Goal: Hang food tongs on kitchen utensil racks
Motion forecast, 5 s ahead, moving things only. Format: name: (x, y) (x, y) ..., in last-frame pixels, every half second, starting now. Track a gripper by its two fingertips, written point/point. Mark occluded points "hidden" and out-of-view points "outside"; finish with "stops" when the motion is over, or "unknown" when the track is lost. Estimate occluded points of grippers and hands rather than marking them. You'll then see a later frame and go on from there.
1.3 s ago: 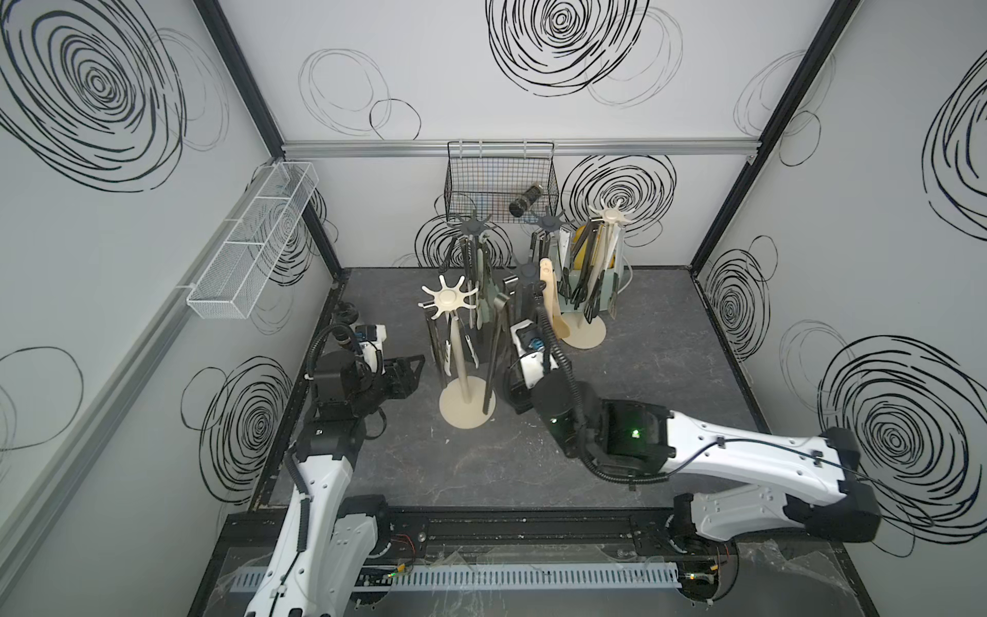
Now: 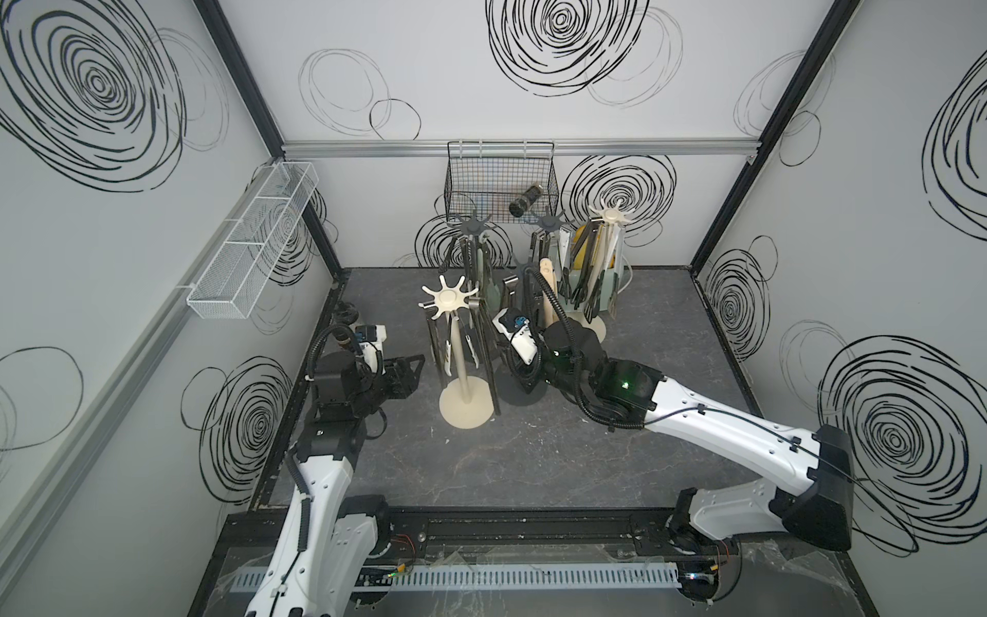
robot's left gripper: (404, 360)/(423, 358) (404, 360)/(423, 358) (404, 360)/(423, 358) (404, 360)/(423, 358) (404, 360)/(423, 358) (405, 360)/(423, 358) (401, 364)/(420, 360) (376, 337)/(396, 328) (365, 343)/(392, 337) (383, 336)/(416, 336) (385, 358)/(423, 358)
robot's right gripper: (500, 344)/(501, 343) (501, 337)/(502, 336) (494, 344)/(495, 343) (492, 347)/(492, 347) (490, 351)/(494, 345) (499, 360)/(512, 347) (567, 360)/(582, 354) (679, 347)/(696, 354) (657, 363)/(676, 367) (643, 347)/(662, 348) (639, 348)/(665, 350)

